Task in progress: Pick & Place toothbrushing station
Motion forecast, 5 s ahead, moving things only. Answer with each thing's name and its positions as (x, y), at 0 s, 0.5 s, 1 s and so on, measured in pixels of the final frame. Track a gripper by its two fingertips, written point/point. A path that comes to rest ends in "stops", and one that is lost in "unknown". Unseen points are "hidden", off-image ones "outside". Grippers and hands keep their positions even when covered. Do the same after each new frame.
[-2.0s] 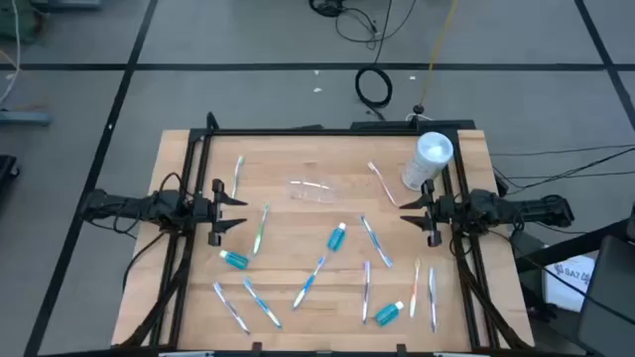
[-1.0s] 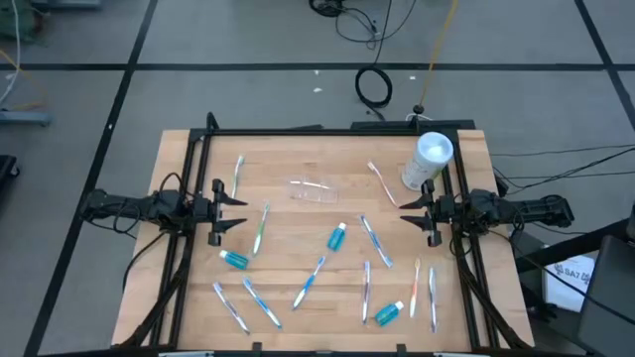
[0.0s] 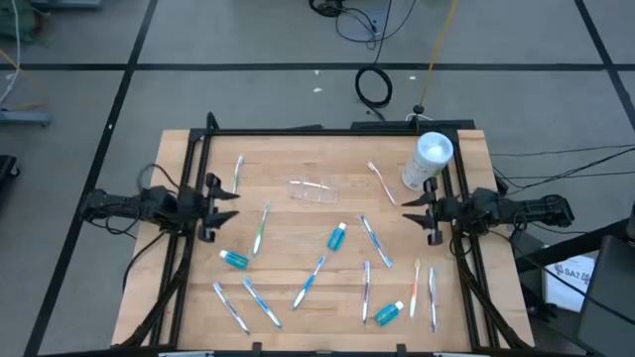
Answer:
green and white toothbrush: (261, 229) (261, 229) (261, 229) (261, 229) (260, 229) (259, 229) (258, 228) (265, 203) (279, 168) (297, 159) (300, 170)
robot's left gripper: (240, 196)/(239, 212) (242, 185)/(243, 200) (255, 192)/(258, 206) (265, 199)/(268, 211) (257, 208)/(266, 216) (258, 216)/(268, 221) (263, 217)/(264, 217) (276, 195)/(276, 195) (287, 157)/(287, 157) (300, 152)/(300, 152) (301, 164)/(302, 165)
robot's right gripper: (402, 214)/(401, 207) (399, 203)/(399, 196) (374, 206)/(374, 198) (368, 202)/(370, 195) (371, 194)/(373, 187) stops

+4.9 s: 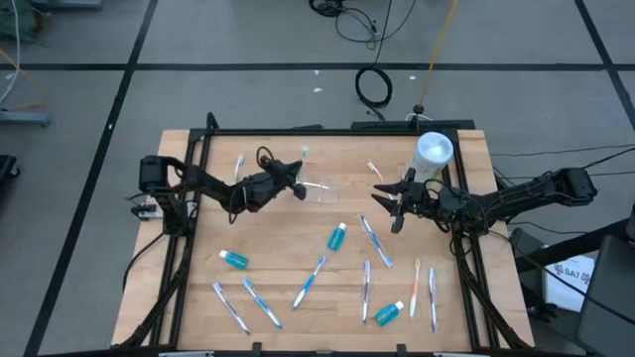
small teal mouthwash bottle: (234, 259) (234, 259) (234, 259) (234, 259) (234, 259) (234, 259) (234, 259) (237, 258) (254, 248) (290, 213) (307, 186)
robot's left gripper: (302, 163)/(302, 163) (301, 165)/(302, 166) (295, 162)/(303, 168) (290, 164)/(298, 172) (259, 218)/(260, 229) (226, 246)/(225, 256) (219, 247)/(219, 258) (224, 249)/(223, 258) (245, 242)/(244, 249) (287, 198)/(286, 204) (301, 162)/(297, 166)
robot's right gripper: (371, 193)/(373, 187) (371, 193)/(373, 187) (370, 199)/(371, 192) (361, 212)/(362, 199) (354, 217)/(354, 203) stops

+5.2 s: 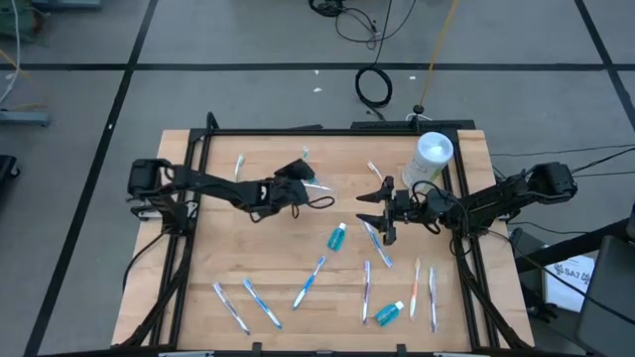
robot's left gripper: (301, 160)/(296, 162) (302, 161)/(297, 162) (304, 162)/(298, 164) (308, 169)/(301, 169) (309, 170)/(302, 171) (315, 167)/(305, 170) (311, 160)/(307, 166) (277, 156)/(283, 169) (256, 167)/(263, 179) stops
robot's right gripper: (356, 214)/(356, 199) (356, 214)/(356, 199) (356, 214)/(356, 199) (356, 214)/(356, 199) (356, 214)/(356, 199) (356, 214)/(356, 199) (356, 214)/(356, 199) (353, 210)/(355, 195) (331, 212)/(338, 199) (337, 184)/(347, 175) (362, 186)/(373, 179)

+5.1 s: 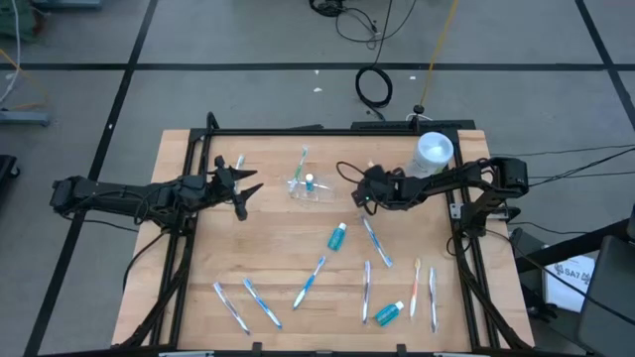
pink and white toothbrush: (382, 183) hidden hidden hidden (351, 179) (339, 174) (326, 168) (319, 167) (319, 168) (319, 174) (319, 176)
robot's right gripper: (364, 182)/(375, 177) (370, 177)/(382, 173) (371, 180)/(379, 178) (368, 186)/(369, 186) (353, 178)/(353, 177) (327, 167)/(328, 166) (321, 159)/(321, 158) (316, 160)/(317, 160) (315, 169)/(318, 166) (312, 169)/(320, 162) (326, 179)/(332, 169)

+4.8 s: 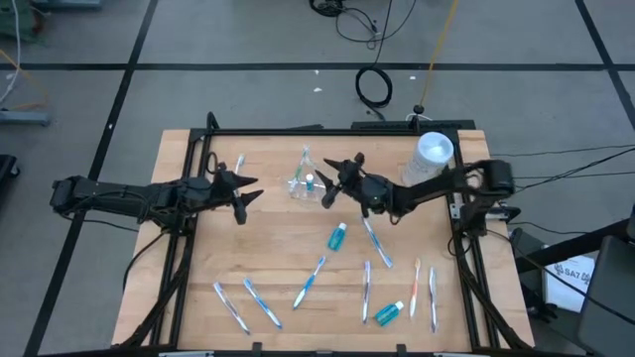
pale green toothbrush: (236, 179) (236, 179) (236, 179) (236, 179) (239, 177) (254, 166) (269, 154) (281, 157) (291, 163) (295, 167) (293, 170)
robot's left gripper: (259, 180)/(264, 190) (239, 166)/(249, 170) (231, 169)/(241, 172) (232, 167)/(243, 169) (237, 168)/(240, 169) (253, 169)/(254, 169) (275, 142)/(275, 142) (293, 144)/(293, 144) (297, 145)/(297, 146) (294, 154)/(296, 155) (292, 157)/(298, 160)
robot's right gripper: (316, 171)/(324, 161) (332, 184)/(338, 174) stops

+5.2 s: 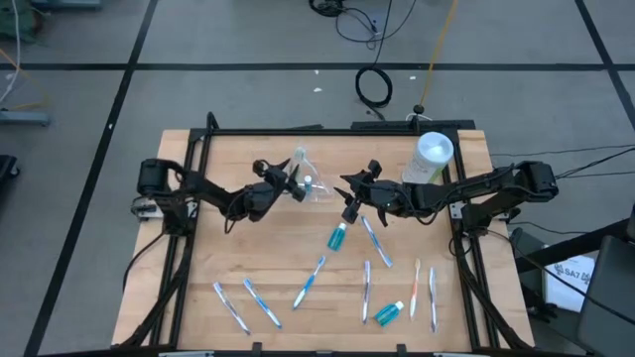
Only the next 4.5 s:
small teal mouthwash bottle: (336, 237) (336, 237) (336, 237) (336, 237) (336, 237) (336, 239) (336, 245) (332, 235) (326, 212) (320, 190)
robot's left gripper: (291, 160)/(299, 165) (286, 167)/(296, 176) (288, 178)/(295, 189) (288, 186)/(294, 198) (287, 187)/(292, 200) (287, 187)/(292, 200) (287, 187)/(292, 200) (288, 191)/(293, 203) (277, 181)/(283, 193) (274, 181)/(280, 193)
robot's right gripper: (335, 187)/(340, 177) (331, 211)/(333, 200) (342, 226)/(341, 212) (343, 236)/(337, 222) (343, 236)/(336, 224) (344, 239)/(339, 230) (343, 244)/(341, 238) (335, 232)/(332, 226) (323, 188)/(320, 187) (323, 178)/(318, 179)

